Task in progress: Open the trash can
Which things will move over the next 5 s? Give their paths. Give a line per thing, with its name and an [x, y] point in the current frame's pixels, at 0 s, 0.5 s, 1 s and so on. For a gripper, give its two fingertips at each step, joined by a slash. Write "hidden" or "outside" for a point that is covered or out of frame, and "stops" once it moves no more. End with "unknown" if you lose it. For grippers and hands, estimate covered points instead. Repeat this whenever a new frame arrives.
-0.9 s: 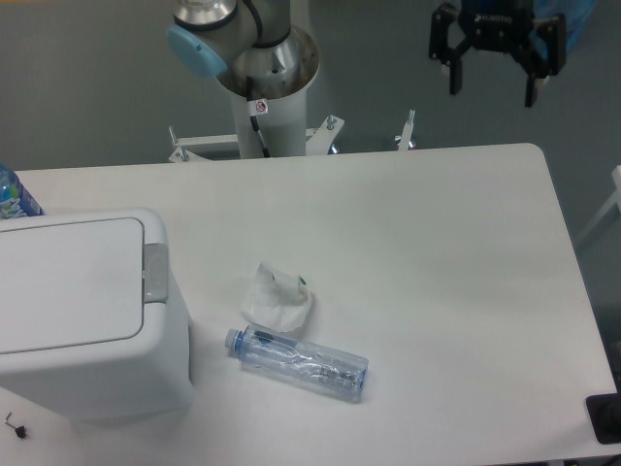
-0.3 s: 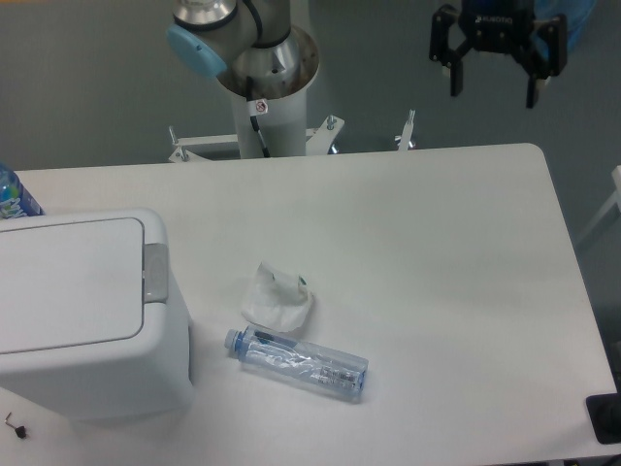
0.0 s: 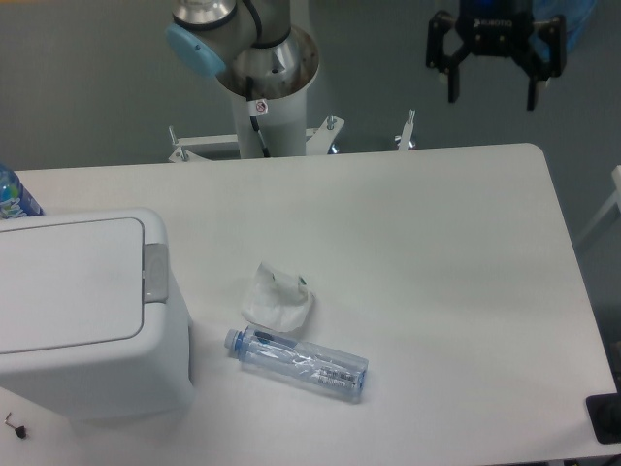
gripper: [528, 102]/[454, 96] [490, 142]/[412, 142] [431, 186]/[352, 189] [356, 237]/[278, 240] [289, 263]/[212, 270] [262, 272]/[185, 277] [244, 276]/[167, 280] [242, 279]/[166, 283] [242, 279]/[166, 283] [241, 280]/[166, 284] [253, 280]/[173, 282]

